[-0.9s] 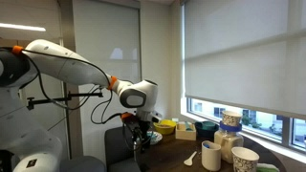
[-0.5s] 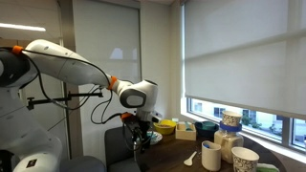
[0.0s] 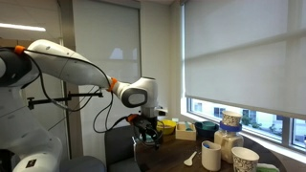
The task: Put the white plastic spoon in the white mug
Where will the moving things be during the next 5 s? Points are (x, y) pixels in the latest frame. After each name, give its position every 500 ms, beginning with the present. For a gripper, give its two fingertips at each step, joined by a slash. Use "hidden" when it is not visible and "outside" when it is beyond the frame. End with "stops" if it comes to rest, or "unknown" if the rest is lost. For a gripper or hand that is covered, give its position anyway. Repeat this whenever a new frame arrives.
white plastic spoon: (190, 159) (190, 159) (190, 159) (190, 159) (190, 159) (190, 159) (190, 159) (194, 155) (203, 144) (211, 136) (213, 137)
gripper: (157, 149)/(146, 142) (180, 149)/(163, 147) (190, 151)/(173, 149) (194, 155)/(177, 152) (194, 157)/(181, 152) (194, 159)/(183, 154) (191, 158)/(187, 156) (188, 145)/(186, 144) (201, 117)/(199, 117) (213, 129)/(210, 128) (214, 132)/(212, 132)

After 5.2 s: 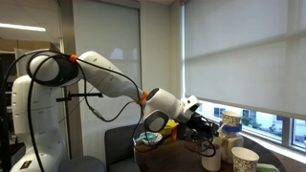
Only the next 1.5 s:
white plastic spoon: (214, 138) (216, 142) (214, 146) (213, 147)
gripper: (217, 134)/(215, 134) (218, 138)/(216, 137) (221, 137)/(215, 137) (206, 107)/(194, 110)

